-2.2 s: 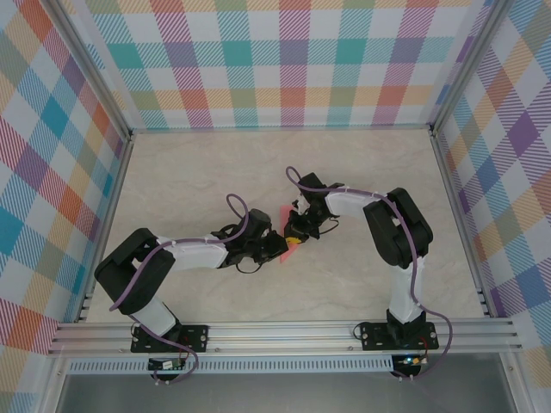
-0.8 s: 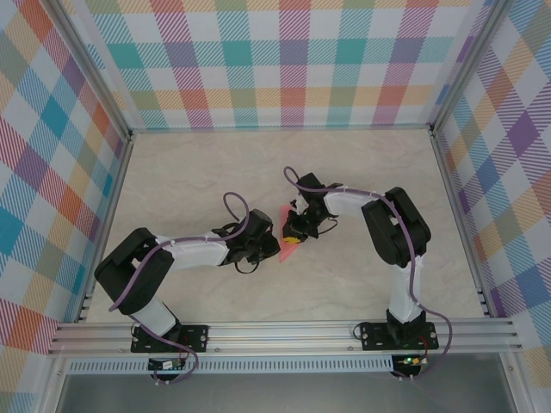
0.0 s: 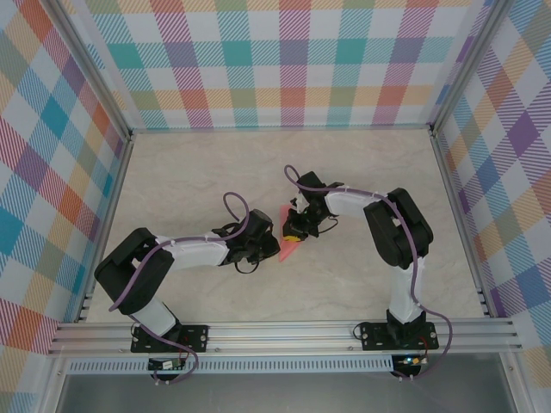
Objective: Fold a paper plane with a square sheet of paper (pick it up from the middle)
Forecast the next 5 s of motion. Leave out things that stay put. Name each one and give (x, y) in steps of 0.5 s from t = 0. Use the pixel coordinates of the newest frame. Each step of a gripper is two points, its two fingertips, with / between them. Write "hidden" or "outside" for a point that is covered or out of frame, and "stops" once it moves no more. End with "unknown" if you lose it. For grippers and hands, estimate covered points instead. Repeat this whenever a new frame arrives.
robot's left gripper: (274, 250)/(276, 248) (274, 250)/(276, 248) (273, 248)/(276, 246) (273, 242)/(276, 241) (281, 237)/(281, 237) (278, 235)/(278, 235) (281, 230)/(281, 230) (280, 232)/(280, 232) (279, 233)/(279, 233) (279, 233)/(279, 233) (275, 238)/(279, 235)

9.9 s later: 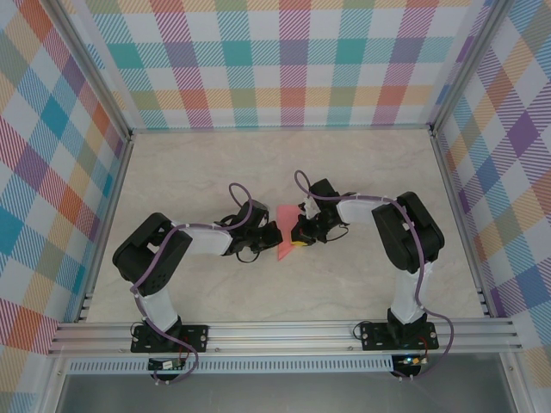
robot's left gripper: (280, 238)/(280, 238) (279, 238)/(279, 238) (279, 238)/(279, 238) (279, 238)/(279, 238) (278, 238)/(278, 238) (278, 238)/(278, 238) (265, 231)/(273, 228) (288, 242)/(290, 242) (285, 248)/(286, 247) stops
robot's right gripper: (292, 242)/(292, 242) (295, 236)/(295, 236) (298, 237)/(298, 237) (302, 234)/(302, 234) (297, 230)/(297, 230) (293, 241)/(293, 241) stops

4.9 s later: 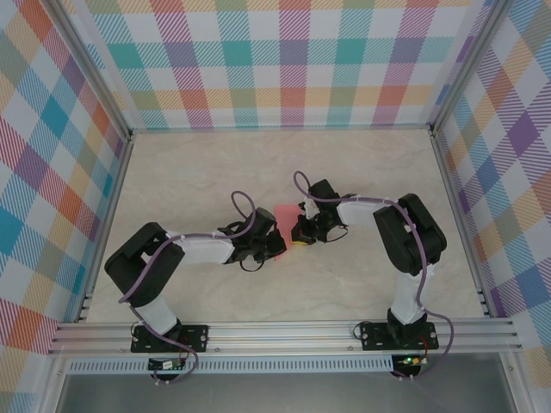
robot's left gripper: (283, 248)/(284, 248) (285, 249)/(286, 249) (282, 255)/(283, 254) (281, 256)/(282, 256) (271, 261)/(272, 260) (277, 252)/(277, 252) (278, 255)/(278, 255) (278, 255)/(278, 255) (281, 253)/(281, 253) (279, 259)/(279, 259) (278, 260)/(278, 260)
robot's right gripper: (293, 241)/(293, 241) (293, 241)/(293, 241) (293, 241)/(293, 241) (293, 241)/(293, 241) (293, 242)/(293, 242) (293, 246)/(293, 246) (293, 244)/(293, 244) (284, 248)/(284, 248) (284, 253)/(284, 253) (284, 253)/(284, 253) (288, 250)/(288, 250)

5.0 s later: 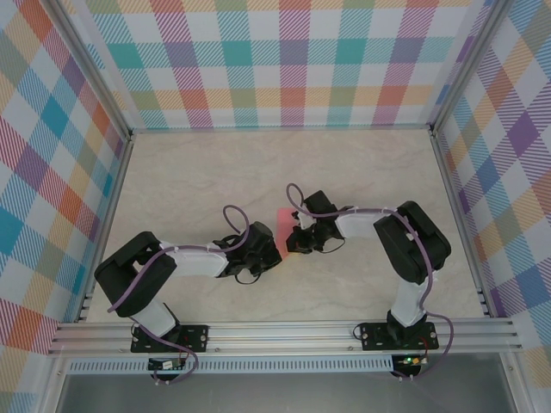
robot's left gripper: (278, 260)/(278, 260) (274, 260)/(274, 260) (268, 259)/(268, 259) (268, 259)/(268, 259) (266, 260)/(266, 259) (275, 239)/(281, 238) (270, 244)/(271, 244) stops
robot's right gripper: (288, 250)/(288, 250) (312, 226)/(312, 226) (282, 246)/(282, 246) (289, 245)/(289, 245) (308, 225)/(311, 226) (299, 226)/(316, 237) (296, 227)/(312, 240) (293, 234)/(305, 245) (293, 236)/(302, 244) stops

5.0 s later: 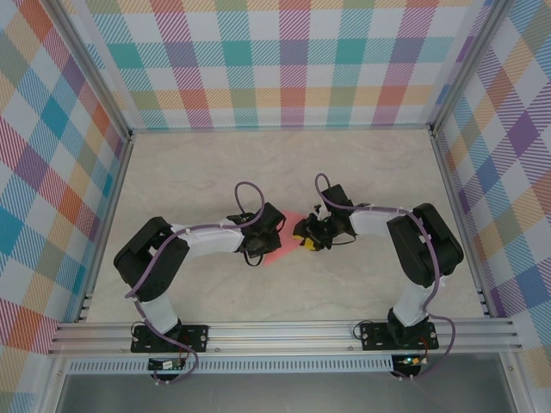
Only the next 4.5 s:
pink folded paper: (284, 235) (284, 235) (285, 231) (288, 230) stops
robot's left gripper: (269, 244)/(270, 244) (267, 245)/(269, 244) (251, 236)/(272, 229) (258, 235)/(282, 239) (271, 235)/(286, 245) (279, 237)/(282, 240) (279, 240)/(281, 241) stops
robot's right gripper: (293, 237)/(300, 244) (290, 240)/(295, 244) (292, 237)/(292, 237) (294, 232)/(294, 232) (291, 225)/(291, 225) (291, 225)/(295, 229) (287, 223)/(295, 230) (286, 226)/(295, 234) (288, 229)/(291, 231) (285, 224)/(297, 234)

